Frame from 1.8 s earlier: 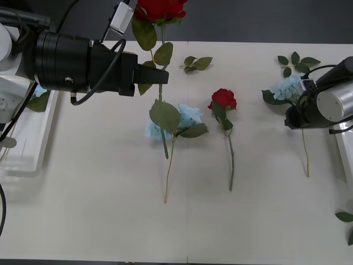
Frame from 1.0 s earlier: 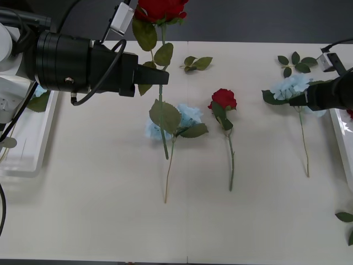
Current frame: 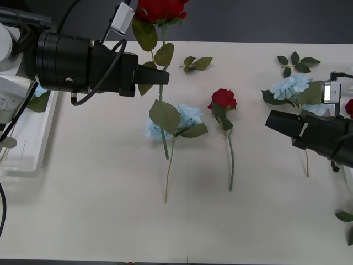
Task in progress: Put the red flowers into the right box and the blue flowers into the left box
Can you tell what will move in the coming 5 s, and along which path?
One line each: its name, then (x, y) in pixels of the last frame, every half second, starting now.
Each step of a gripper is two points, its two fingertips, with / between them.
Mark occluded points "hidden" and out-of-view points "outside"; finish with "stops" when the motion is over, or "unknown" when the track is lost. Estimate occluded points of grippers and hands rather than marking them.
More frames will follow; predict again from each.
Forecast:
large red rose: (161, 59) (161, 59) (161, 59) (162, 58) (163, 58) (164, 58) (164, 58) (165, 58) (171, 57) (183, 55) (225, 52)
robot's right gripper: (266, 119)/(268, 114) (227, 132)/(225, 124) (152, 125)/(163, 121) (121, 116)/(137, 115) (116, 116)/(131, 116) (115, 118)/(130, 118) (115, 118)/(130, 118) (119, 118)/(128, 118) (123, 118)/(124, 118) (131, 110)/(132, 110) (190, 110)/(190, 110)

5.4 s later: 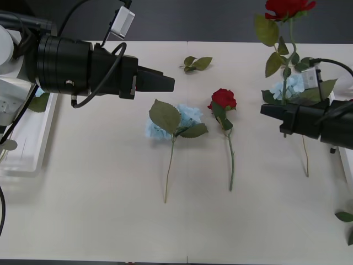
blue hydrangea: (174, 131) (174, 131) (174, 131) (174, 131) (174, 131) (174, 131) (174, 131) (175, 129) (173, 114) (142, 81) (76, 58)
robot's left gripper: (172, 84)/(163, 77) (159, 97)/(145, 89) (156, 131)/(131, 125) (166, 154)/(135, 144) (174, 160)/(144, 151) (179, 161)/(151, 151) (182, 165)/(155, 156) (173, 161)/(167, 158) (170, 147)/(170, 147) (141, 113)/(141, 113) (83, 92)/(82, 92)
robot's right gripper: (261, 108)/(261, 108) (348, 117)/(349, 116) outside outside outside outside outside (320, 121)/(346, 121) (296, 111)/(325, 111) (287, 115)/(315, 114) (284, 121)/(312, 120)

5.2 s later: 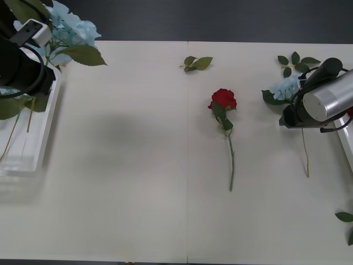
blue hydrangea: (50, 49) (14, 60) (10, 82) (10, 86) (10, 90) stops
blue hydrangea: (300, 104) (300, 104) (300, 98) (279, 72) (258, 47) (228, 29) (188, 22) (167, 18) (162, 18) (158, 18) (128, 18)
robot's left gripper: (49, 84)/(48, 84) (1, 95)/(0, 95) outside outside outside (1, 93)/outside (56, 99)/(50, 86) (107, 94)/(106, 80) (122, 97)/(122, 90) (122, 93)/(122, 93) (121, 91)/(121, 91)
robot's right gripper: (282, 123)/(310, 122) (296, 122)/(300, 122) (297, 117)/(297, 117) (299, 87)/(299, 87) (265, 71)/(266, 71) (211, 56)/(211, 56) (172, 41)/(172, 41) (139, 31)/(139, 31) (134, 31)/(135, 31) (134, 31)/(135, 31) (125, 30)/(140, 34)

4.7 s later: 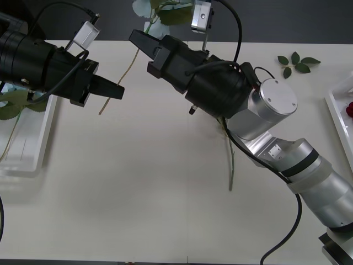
blue hydrangea: (156, 18) (109, 19) (63, 20) (21, 25) (5, 38) (10, 62) (18, 74) (21, 76) stops
small red rose: (226, 123) (226, 123) (226, 123) (226, 123) (226, 123) (226, 123) (226, 123) (226, 123) (226, 123) (226, 123) (233, 117)
robot's left gripper: (122, 93)/(122, 93) (105, 85)/(105, 85) (39, 75)/(39, 75) outside outside outside outside outside outside (11, 85)/outside (58, 94)/(55, 63)
robot's right gripper: (131, 31)/(136, 32) (122, 30)/(143, 34) (131, 36)/(152, 34) (144, 64)/(163, 62) (179, 112)/(203, 109) (219, 118)/(248, 112) (220, 116)/(249, 111) (213, 126)/(241, 120) (211, 134)/(238, 127) (212, 140)/(238, 132) (222, 136)/(233, 133)

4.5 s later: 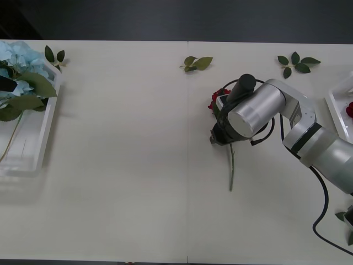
small red rose: (226, 123) (233, 117) (241, 112) (248, 106) hidden hidden hidden hidden hidden hidden hidden
robot's left gripper: (11, 85)/outside (58, 94)/(55, 63) (82, 106)/(84, 76) stops
robot's right gripper: (212, 140)/(238, 132) (222, 136)/(233, 133) (228, 134)/(229, 133) (257, 112)/(258, 111) outside outside outside outside outside outside (310, 108)/(334, 94)

